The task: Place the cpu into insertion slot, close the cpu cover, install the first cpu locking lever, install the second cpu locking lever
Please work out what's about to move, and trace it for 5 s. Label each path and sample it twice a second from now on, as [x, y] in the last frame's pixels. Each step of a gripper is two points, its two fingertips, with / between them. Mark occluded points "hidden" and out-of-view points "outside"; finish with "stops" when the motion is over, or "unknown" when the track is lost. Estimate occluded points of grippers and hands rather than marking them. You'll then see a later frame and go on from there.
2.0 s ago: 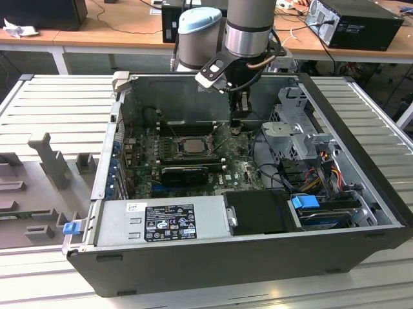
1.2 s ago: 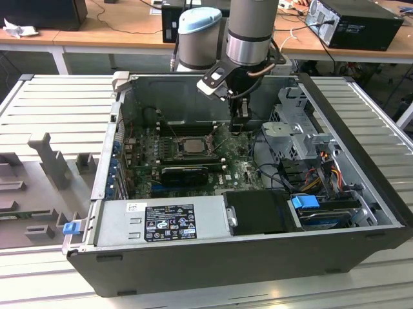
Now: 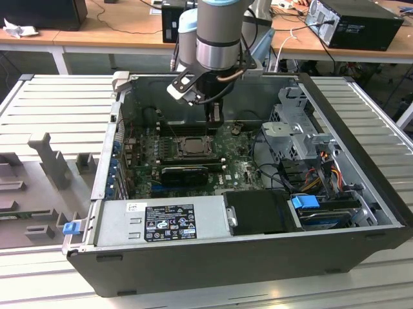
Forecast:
gripper: [212, 143]/[212, 143] [207, 146]/[207, 146] [202, 147]/[202, 147] [196, 148]/[196, 147] [195, 147]/[195, 147] [195, 143]/[195, 143] [195, 138]/[195, 138] stops

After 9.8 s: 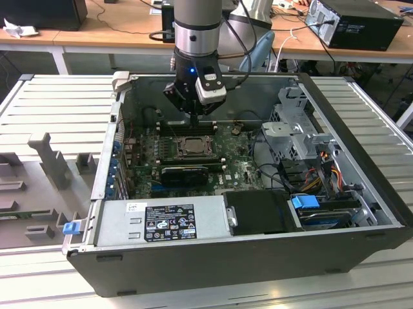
gripper: [195, 135]/[194, 135] [194, 135]/[194, 135] [194, 133]/[194, 133] [193, 133]/[193, 133] [184, 134]/[184, 134] [172, 135]/[171, 135] [163, 136]/[163, 136] [159, 136]/[159, 136] [157, 133]/[157, 133] stops

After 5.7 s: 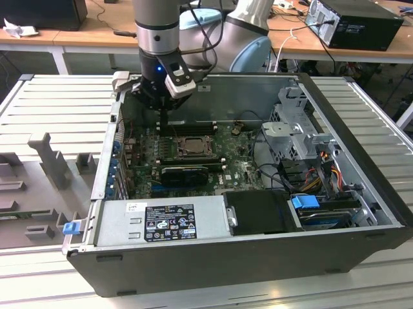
metal CPU locking lever: [174, 130] [179, 131] [183, 131] [188, 132] [190, 132] stops
gripper: [164, 131]/[163, 131] [172, 130]/[172, 130] [182, 130]/[182, 130] [190, 130]/[190, 130] [195, 129]/[194, 129] [195, 132]/[195, 132] [195, 133]/[195, 133] [195, 134]/[195, 134] [196, 134]/[196, 134] [197, 136]/[197, 136] [199, 139]/[198, 139]

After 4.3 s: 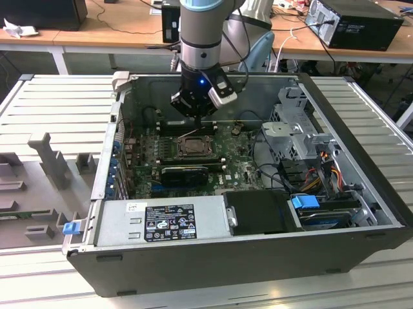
gripper: [197, 135]/[197, 135] [198, 137]/[197, 137] [199, 140]/[199, 140] [200, 142]/[199, 142] [200, 142]/[199, 142] [200, 143]/[199, 143] [200, 144]/[200, 144] [200, 146]/[200, 146] [200, 145]/[200, 145] [200, 143]/[200, 143] [200, 139]/[200, 139]

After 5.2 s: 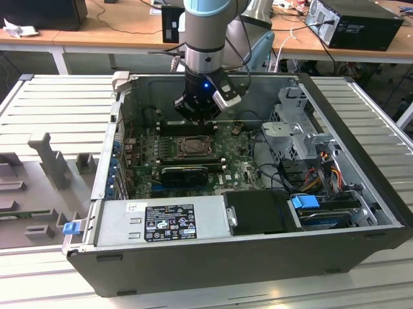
gripper: [200, 139]/[200, 139] [200, 140]/[200, 140] [201, 140]/[200, 140] [201, 140]/[200, 140] [201, 136]/[201, 136] [202, 139]/[201, 139] [202, 142]/[202, 142] [203, 136]/[202, 136] [203, 140]/[203, 140] [203, 145]/[202, 145] [204, 154]/[204, 154]

